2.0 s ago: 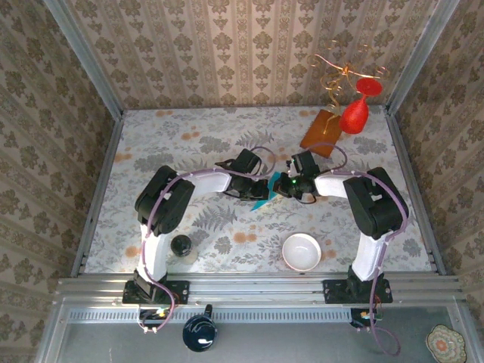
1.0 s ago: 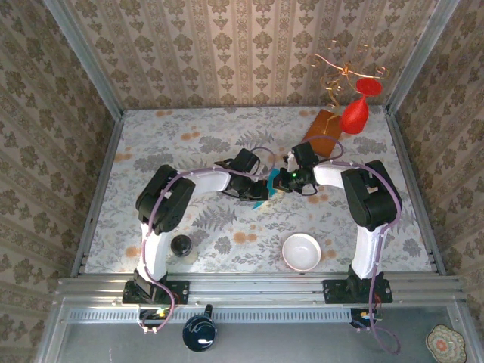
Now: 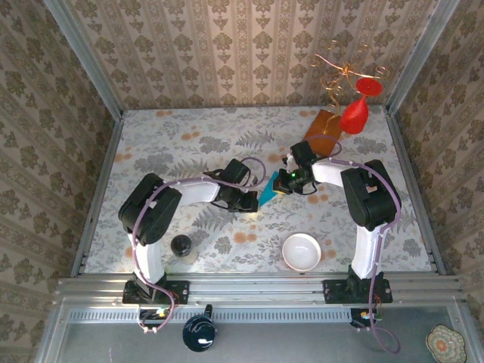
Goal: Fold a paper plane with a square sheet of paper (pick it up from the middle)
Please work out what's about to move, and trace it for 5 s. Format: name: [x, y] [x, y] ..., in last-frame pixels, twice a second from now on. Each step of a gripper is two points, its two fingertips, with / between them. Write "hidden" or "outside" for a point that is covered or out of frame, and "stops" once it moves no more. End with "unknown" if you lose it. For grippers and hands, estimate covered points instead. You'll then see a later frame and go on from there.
blue folded paper: [271, 188] [271, 188] [274, 189] [274, 189] [274, 189] [273, 191] [271, 194] [253, 183] [241, 184] [243, 189] [244, 188]
robot's left gripper: [256, 211]/[256, 211] [247, 219]/[248, 219] [231, 193]/[238, 192] [192, 186]/[213, 181] [186, 196]/[209, 191] [187, 195]/[210, 190] [187, 196]/[209, 190] [181, 195]/[201, 186] [199, 194]/[213, 186] [222, 191]/[232, 185] [232, 190]/[235, 188]
robot's right gripper: [276, 189]/[276, 190] [276, 188]/[277, 189] [273, 173]/[283, 176] [267, 181]/[284, 185] [268, 183]/[283, 186] [273, 184]/[283, 187] [281, 189]/[282, 189] [265, 169]/[266, 169] [247, 183]/[247, 183] [254, 185]/[254, 185] [253, 184]/[254, 184]

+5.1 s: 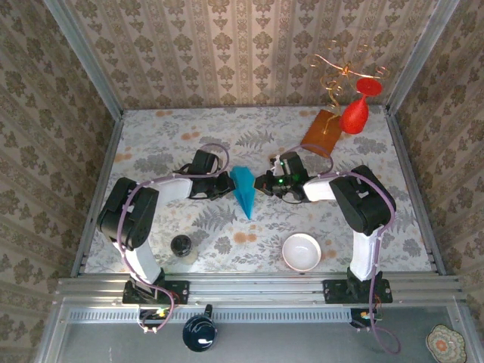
blue folded paper: [244, 188] [247, 185] [245, 189] [245, 191] [244, 192] [244, 192] [245, 191] [251, 181] [256, 166] [258, 164] [260, 163]
robot's left gripper: [233, 189]/[234, 188] [230, 187]/[230, 186] [232, 189]/[232, 189] [232, 189]/[233, 189] [233, 188]/[234, 188] [234, 188]/[234, 188] [232, 189]/[235, 187] [199, 188]/[210, 181] [174, 201]/[195, 191] stops
robot's right gripper: [254, 184]/[254, 185] [262, 182]/[263, 183] [263, 183]/[269, 186] [248, 196]/[258, 197] [241, 199]/[252, 200] [240, 200]/[251, 200] [245, 200]/[250, 200] [253, 193]/[255, 193] [262, 168]/[264, 168] [263, 171]/[270, 171] [263, 171]/[273, 169]

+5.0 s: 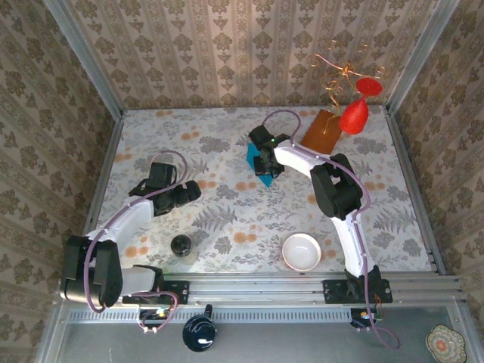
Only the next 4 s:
robot's left gripper: [172, 202]/[195, 192] [172, 203]/[195, 193] [172, 197]/[195, 187] [150, 182]/[174, 170] [129, 189]/[156, 179] [135, 180]/[161, 174] [148, 174]/[173, 174] stops
robot's right gripper: [263, 171]/[273, 169] [264, 168]/[276, 167] [264, 165]/[276, 165] [271, 150]/[290, 151] [335, 169]/[364, 178] [351, 174]/[378, 185] [330, 166]/[357, 169] stops

